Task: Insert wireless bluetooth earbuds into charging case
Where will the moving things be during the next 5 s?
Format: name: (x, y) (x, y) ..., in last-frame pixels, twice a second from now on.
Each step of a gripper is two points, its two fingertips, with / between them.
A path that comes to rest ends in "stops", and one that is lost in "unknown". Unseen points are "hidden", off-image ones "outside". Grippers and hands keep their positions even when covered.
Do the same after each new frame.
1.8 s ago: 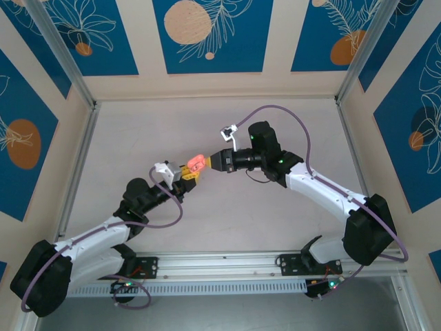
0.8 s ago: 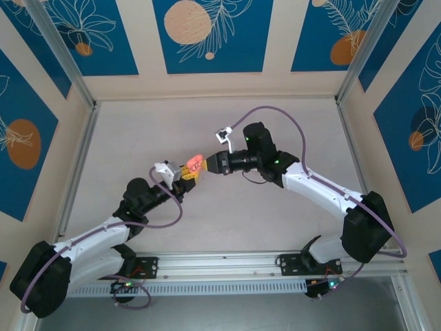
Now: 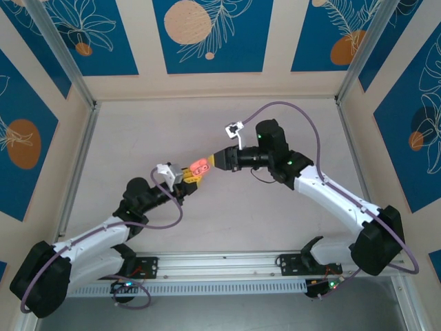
pink earbud charging case: (200, 167) (207, 169) (216, 170) (219, 171) (222, 172) (222, 175) (222, 175) stops
pink wireless earbud: (205, 167) (212, 170) (220, 172) (224, 173) (227, 174) hidden hidden hidden hidden hidden hidden
robot's left gripper: (199, 172)/(201, 175) (206, 174)/(208, 177) (214, 174)/(215, 178) (220, 175)/(220, 179) (220, 176)/(220, 180) (220, 176)/(221, 180) (220, 175)/(221, 179) (220, 176)/(221, 180) (220, 177)/(221, 181) (220, 172)/(221, 184) (209, 161)/(216, 181)
robot's right gripper: (211, 153)/(215, 152) (233, 148)/(241, 145) (240, 156)/(255, 149) (236, 174)/(246, 155) (225, 187)/(228, 166) (226, 185)/(229, 165) (231, 178)/(234, 162) (228, 179)/(229, 167) (227, 175)/(227, 170) (227, 176)/(227, 172) (230, 175)/(231, 171)

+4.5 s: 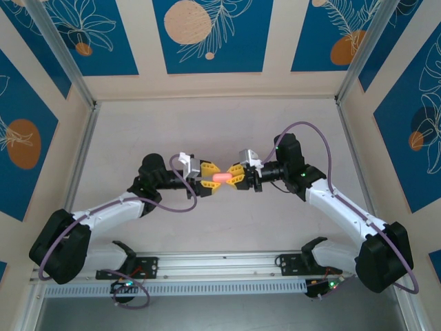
pink earbud charging case: (223, 178) (224, 177) (225, 174) (226, 170) stops
robot's left gripper: (220, 171)/(221, 184) (209, 161)/(216, 181) (179, 153)/(200, 168) (170, 157)/(193, 169) (168, 159)/(192, 169) (170, 160)/(192, 171) (169, 160)/(192, 171) (169, 160)/(192, 171) (167, 159)/(190, 170) (140, 148)/(166, 153) (127, 158)/(152, 158)
robot's right gripper: (227, 176)/(228, 172) (230, 175)/(231, 171) (231, 173)/(233, 171) (228, 166)/(231, 166) (231, 166)/(234, 166) (232, 168)/(234, 168) (231, 168)/(235, 169) (232, 167)/(239, 169) (234, 163)/(243, 165) (253, 148)/(275, 150) (290, 155)/(313, 160)

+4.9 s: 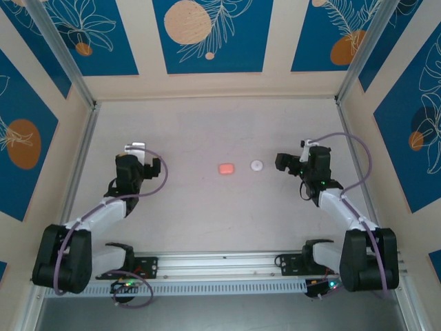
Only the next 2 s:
robot's right gripper: (286, 155)/(309, 160) (291, 156)/(314, 159) (278, 158)/(300, 157) (281, 154)/(303, 153) (281, 154)/(303, 153)

